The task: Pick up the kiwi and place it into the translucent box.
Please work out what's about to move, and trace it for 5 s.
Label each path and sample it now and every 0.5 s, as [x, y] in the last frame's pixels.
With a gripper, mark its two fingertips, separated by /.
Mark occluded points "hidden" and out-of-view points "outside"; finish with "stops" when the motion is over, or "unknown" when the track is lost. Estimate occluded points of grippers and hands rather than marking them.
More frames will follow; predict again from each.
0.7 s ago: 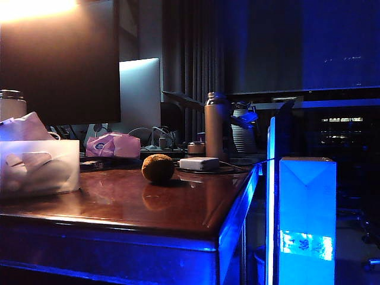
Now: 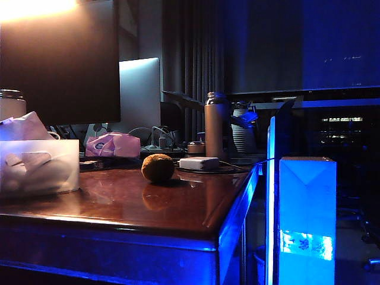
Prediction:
brown fuzzy kiwi: [158, 168] [158, 168] [158, 168] [158, 168] [158, 168] [158, 168] [159, 167] [159, 158] [137, 115] [90, 84] [61, 117]
robot's right gripper: outside outside outside [205, 43]/[206, 45] [158, 130]/[180, 141] [134, 146]/[169, 152] [136, 167]/[173, 170] [141, 168]/[169, 169] [124, 107]/[151, 113] [50, 86]/[84, 93] [38, 116]/[72, 120]

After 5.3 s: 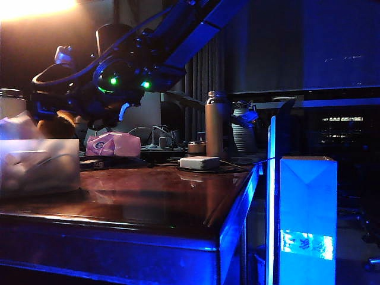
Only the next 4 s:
brown fuzzy kiwi: [56, 132] [48, 142] stops
robot's right gripper: [29, 113]/[75, 119] [34, 96]/[78, 101] outside outside outside outside [357, 18]/[359, 19] outside [379, 123]/outside

